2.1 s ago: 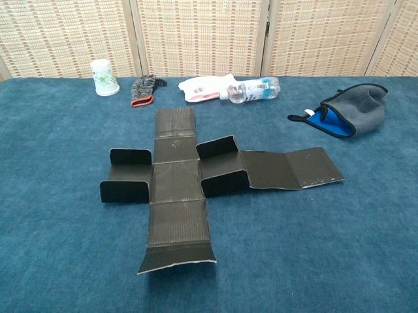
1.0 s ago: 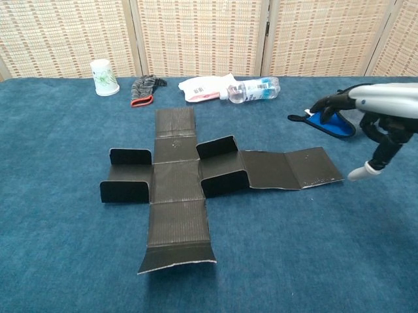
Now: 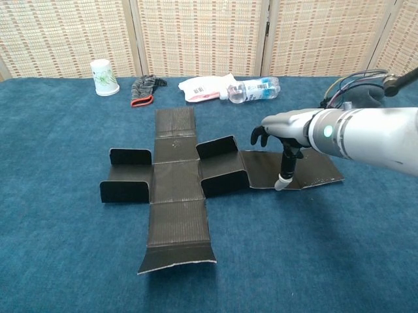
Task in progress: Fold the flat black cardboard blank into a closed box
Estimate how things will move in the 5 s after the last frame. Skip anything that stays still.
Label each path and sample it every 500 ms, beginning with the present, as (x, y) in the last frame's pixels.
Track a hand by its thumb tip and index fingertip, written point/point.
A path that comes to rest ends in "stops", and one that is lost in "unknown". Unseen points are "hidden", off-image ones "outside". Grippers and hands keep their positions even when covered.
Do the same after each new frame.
black cardboard box: (199, 183) (199, 183) (199, 183) (199, 183) (198, 184) (195, 183) (206, 181) (212, 181) stops
left robot hand: outside outside outside outside outside outside (0, 158)/(37, 102) (74, 177)/(114, 113) (101, 183)/(139, 120) (110, 186)/(147, 124) (121, 187)/(156, 125)
right robot hand: (277, 189)/(253, 143) (268, 193)/(242, 145) (272, 194)/(244, 147) (273, 194)/(244, 148) (271, 195)/(241, 149) (266, 191)/(238, 146) (275, 188)/(247, 143) (281, 188)/(252, 143) stops

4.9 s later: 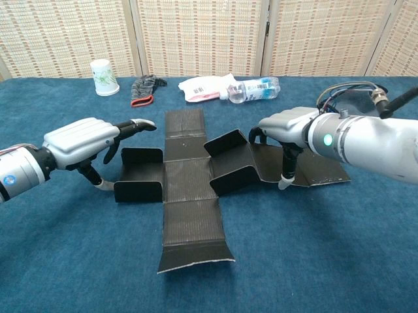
black cardboard box: (212, 181) (213, 178) (211, 170) (209, 173) (208, 176) (205, 180) (198, 183) (194, 183) (191, 181) (191, 183) (185, 183)
left robot hand: (120, 187)/(155, 125) (125, 187)/(161, 125) (130, 179)/(164, 112) (131, 178)/(164, 110) (143, 176)/(173, 109) (153, 184)/(177, 118) (154, 195)/(176, 130) (155, 199)/(173, 139) (159, 203)/(172, 145) (162, 205)/(170, 153) (159, 207)/(165, 153)
right robot hand: (281, 188)/(251, 143) (281, 188)/(251, 142) (279, 185)/(248, 139) (276, 179)/(242, 135) (272, 173)/(233, 131) (265, 165)/(216, 130) (255, 155)/(198, 129) (248, 145)/(185, 127) (238, 140)/(170, 128) (236, 140)/(167, 130) (231, 150)/(157, 119)

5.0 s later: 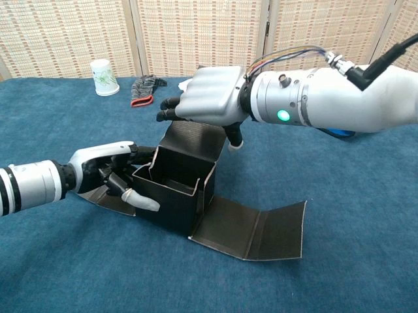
black cardboard box: (185, 183) (166, 160) (134, 116) (138, 93) (143, 87) (140, 80) (144, 93) (152, 114) (158, 138) (159, 160) (157, 163)
left robot hand: (159, 207)/(165, 153) (141, 186)/(145, 140) (112, 137)/(114, 106) (119, 102)/(116, 83) (125, 92)/(121, 77) (122, 86)/(118, 74) (130, 101)/(126, 83) (139, 125)/(135, 97) (141, 158)/(142, 121) (140, 187)/(146, 143) (138, 192)/(144, 145)
right robot hand: (231, 150)/(157, 119) (238, 136)/(184, 70) (300, 99)/(272, 10) (278, 110)/(260, 18) (247, 111)/(234, 13) (242, 118)/(232, 21) (217, 111)/(202, 8) (201, 120)/(174, 21) (201, 149)/(159, 65) (201, 173)/(148, 101) (189, 181)/(134, 116)

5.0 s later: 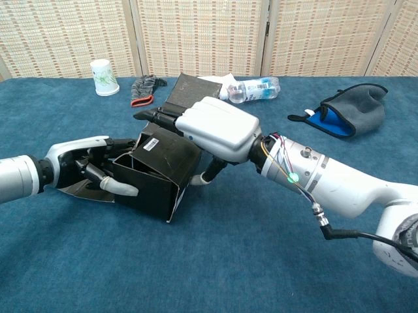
left robot hand: (138, 192)/(144, 145) (137, 192)/(143, 145) (136, 192)/(143, 145) (136, 192)/(142, 146) (135, 192)/(142, 145) (134, 193)/(142, 145) (136, 192)/(144, 144) (139, 192)/(146, 142) (137, 196)/(143, 139) (122, 198)/(137, 133) (81, 178)/(98, 110)
right robot hand: (189, 181)/(134, 116) (182, 178)/(126, 123) (181, 180)/(145, 148) (182, 184)/(157, 161) (182, 186)/(159, 166) (180, 191)/(166, 175) (181, 192)/(171, 176) (190, 169)/(154, 138) (218, 163)/(186, 106) (247, 181)/(240, 112) (207, 202)/(218, 139)

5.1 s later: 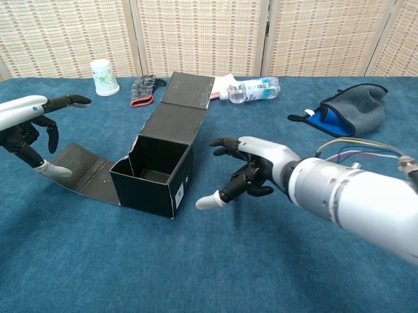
black cardboard box: (153, 160) (150, 157) (146, 151) (147, 148) (151, 137) (161, 110) (182, 74) (179, 76) (176, 80) (173, 79) (171, 82)
left robot hand: (72, 173)/(89, 105) (55, 164)/(70, 96) (47, 165)/(62, 97) (45, 169)/(61, 101) (34, 156)/(44, 88) (15, 125)/(11, 55) (12, 117)/(0, 59) (72, 106)/(51, 49) (91, 80)/(68, 18) (92, 59)/(74, 0) (100, 55)/(91, 0)
right robot hand: (197, 205)/(210, 144) (162, 202)/(183, 140) (162, 188)/(182, 131) (166, 185)/(183, 129) (167, 175)/(183, 123) (172, 143)/(193, 104) (195, 96)/(212, 87) (192, 100)/(206, 106) (190, 108)/(207, 104) (188, 109)/(206, 105) (186, 114)/(204, 107)

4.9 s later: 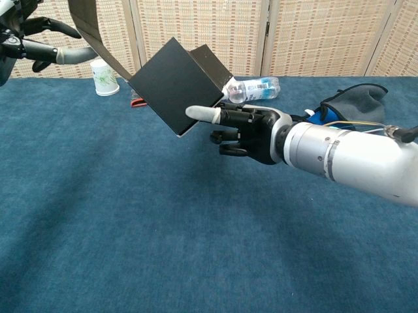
black cardboard box: (171, 80) (170, 90) (166, 106) (168, 134) (169, 149) (169, 159) (171, 165) (175, 169) (178, 170) (179, 166) (180, 167)
left robot hand: (98, 52)/(88, 0) (110, 67)/(101, 0) (116, 77)/(111, 0) (121, 123)/(137, 50) (129, 156)/(153, 102) (131, 182)/(160, 130) (132, 202)/(166, 151) (131, 213)/(170, 165) (132, 222)/(172, 180) (137, 225)/(173, 188) (143, 223)/(166, 192)
right robot hand: (186, 112)/(204, 107) (187, 123)/(206, 108) (183, 137)/(202, 112) (187, 164)/(201, 127) (189, 181)/(199, 136) (192, 195)/(198, 143) (198, 203)/(200, 146) (203, 207)/(202, 148) (208, 209)/(204, 149) (208, 198)/(200, 140) (212, 198)/(199, 134)

